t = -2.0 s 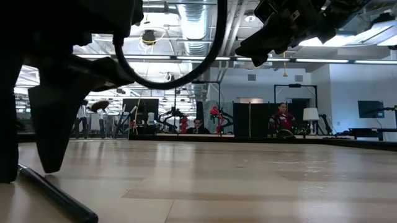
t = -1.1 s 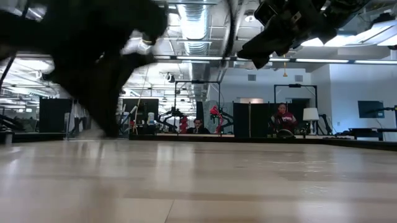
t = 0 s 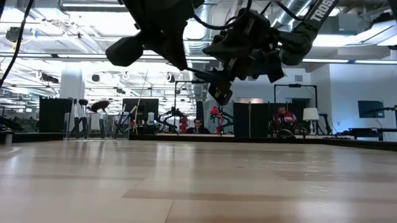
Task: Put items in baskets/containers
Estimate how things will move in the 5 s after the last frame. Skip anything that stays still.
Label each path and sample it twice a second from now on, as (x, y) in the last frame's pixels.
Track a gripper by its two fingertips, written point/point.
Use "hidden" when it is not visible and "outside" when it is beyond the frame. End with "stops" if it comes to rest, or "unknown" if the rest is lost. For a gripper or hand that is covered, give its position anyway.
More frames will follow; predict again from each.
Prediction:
thin black makeup brush: (190, 69) (205, 64) (213, 76) (213, 73) (211, 56) (209, 43) (208, 41) (208, 38) (205, 42) (184, 47) (154, 66)
robot's left gripper: (183, 67)/(183, 68) (194, 62)/(193, 63) (196, 61)/(194, 63) (197, 78)/(199, 80) (193, 37)/(197, 31) (202, 31)/(205, 25) (203, 33)/(206, 28) (207, 26)/(207, 26) (205, 27)/(205, 27) (191, 41)/(191, 41) (157, 58)/(158, 58)
robot's right gripper: (204, 54)/(196, 74) (200, 59)/(195, 74) (200, 72)/(199, 73) (198, 73)/(198, 73) (209, 56)/(208, 56) (201, 44)/(201, 44) (200, 41)/(200, 41) (199, 39)/(199, 40) (204, 52)/(202, 56) (219, 88)/(217, 96) (215, 80)/(211, 89)

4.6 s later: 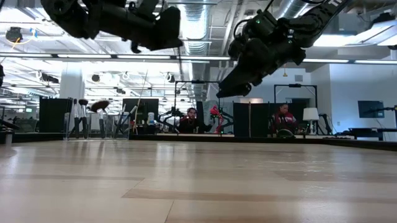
thin black makeup brush: (179, 48) (148, 70) (127, 87) (121, 93) (115, 100) (114, 111) (114, 116) stops
robot's left gripper: (183, 43)/(183, 43) (151, 65)/(152, 65) (128, 86)/(129, 87) (126, 86)/(126, 86) (117, 96)/(120, 96) (114, 96)/(120, 97) (113, 95)/(120, 96) (126, 63)/(132, 62) (161, 33)/(161, 29) (160, 26)/(159, 22) (157, 35)/(157, 31)
robot's right gripper: (219, 87)/(216, 96) (215, 80)/(212, 89) (215, 81)/(212, 90) (214, 80)/(211, 88) (213, 79)/(211, 87) (213, 79)/(211, 87) (213, 79)/(211, 87) (213, 79)/(211, 87) (206, 68)/(206, 77) (205, 75)/(206, 77) (230, 61)/(230, 62)

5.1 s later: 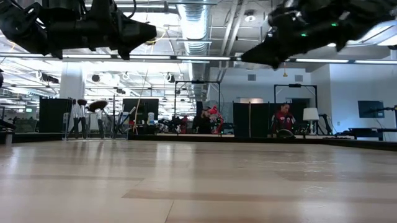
robot's left gripper: (156, 33)/(156, 29) (132, 31)/(130, 27) (122, 24)/(122, 23) (120, 20)/(120, 20) (111, 26)/(111, 26) (109, 34)/(109, 34) (96, 27)/(96, 27) (94, 23)/(94, 23) (91, 21)/(91, 21) (99, 31)/(99, 31) (104, 48)/(104, 48)
robot's right gripper: (238, 58)/(238, 59) (276, 57)/(276, 58) (295, 63)/(295, 64) (309, 56)/(309, 56) (317, 56)/(316, 56) (313, 52)/(313, 52) (318, 46)/(318, 46) (312, 51)/(312, 51) (310, 55)/(310, 55) (308, 59)/(308, 59) (308, 60)/(308, 60)

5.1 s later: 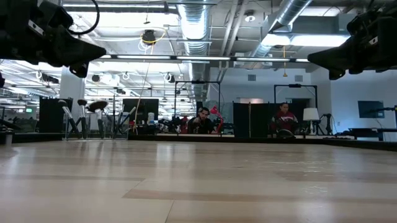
robot's left gripper: (104, 52)/(104, 52) (106, 60)/(106, 60) (106, 60)/(106, 60) (105, 57)/(105, 57) (97, 21)/(97, 21) (98, 20)/(98, 20) (100, 26)/(100, 26) (104, 36)/(104, 36) (106, 44)/(106, 43) stops

